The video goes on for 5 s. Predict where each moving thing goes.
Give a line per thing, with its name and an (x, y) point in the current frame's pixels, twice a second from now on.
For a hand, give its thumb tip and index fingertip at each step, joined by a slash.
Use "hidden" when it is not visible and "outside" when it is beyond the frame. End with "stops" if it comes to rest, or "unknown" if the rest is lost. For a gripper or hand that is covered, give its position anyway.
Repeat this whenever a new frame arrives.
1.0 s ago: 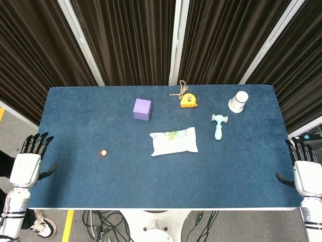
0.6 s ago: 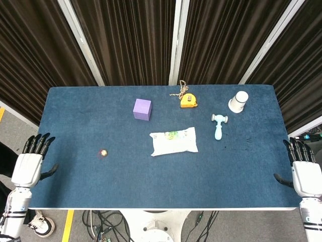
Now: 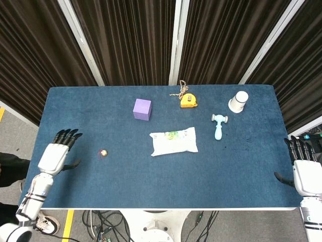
small gold bell with red string: (104, 153) (104, 153) (104, 153) (104, 153) (104, 153) (104, 153) (104, 153) (105, 153) (105, 150) (91, 142) (106, 150)
left robot hand: (80, 160)/(82, 134) (90, 158)/(94, 137) (99, 159)/(103, 144) (101, 157)/(104, 147) (102, 156)/(104, 149) (102, 154)/(103, 149) (102, 154)/(103, 150) (103, 153)/(103, 150) (103, 150)/(103, 148) (89, 141)/(89, 138) (102, 149)/(103, 146)

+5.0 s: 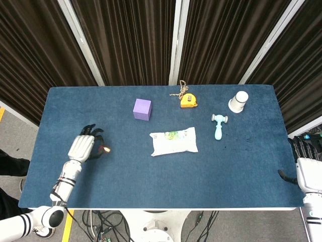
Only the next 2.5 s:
left robot hand: (102, 149)/(103, 146) (100, 148)/(100, 145) (99, 149)/(100, 146) (99, 152)/(100, 145) (98, 153)/(99, 132) (66, 166)/(62, 140)
right robot hand: (278, 170)/(288, 139) (278, 171)/(288, 139) (278, 171)/(288, 139) (279, 171)/(288, 139) (279, 171)/(288, 140) (284, 181)/(292, 149)

